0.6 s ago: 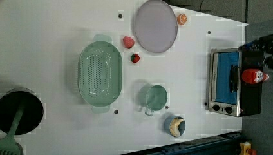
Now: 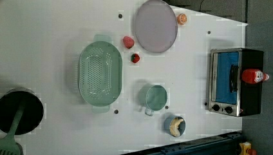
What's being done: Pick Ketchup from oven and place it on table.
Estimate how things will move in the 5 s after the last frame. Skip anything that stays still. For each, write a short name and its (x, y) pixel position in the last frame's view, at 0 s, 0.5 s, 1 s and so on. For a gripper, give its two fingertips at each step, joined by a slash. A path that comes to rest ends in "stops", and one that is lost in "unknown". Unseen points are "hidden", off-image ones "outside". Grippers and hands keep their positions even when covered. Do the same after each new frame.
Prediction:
red ketchup bottle: (254, 76) (254, 76) (254, 76) (254, 76) (254, 77) (256, 78) (261, 79) (271, 67) (254, 47) (207, 66) (194, 73)
black robot gripper: outside outside outside (261, 66)/(262, 86) (253, 68)/(255, 85) (256, 70)/(258, 86) (261, 71)/(263, 86) outside (247, 44)/(260, 53) (199, 65)/(212, 69) (187, 72)/(199, 76)

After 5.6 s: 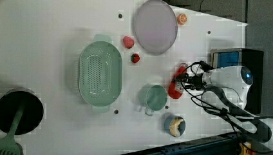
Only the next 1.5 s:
black robot gripper: (172, 80)/(183, 86) (189, 69)/(200, 80) (227, 54)/(236, 72) outside

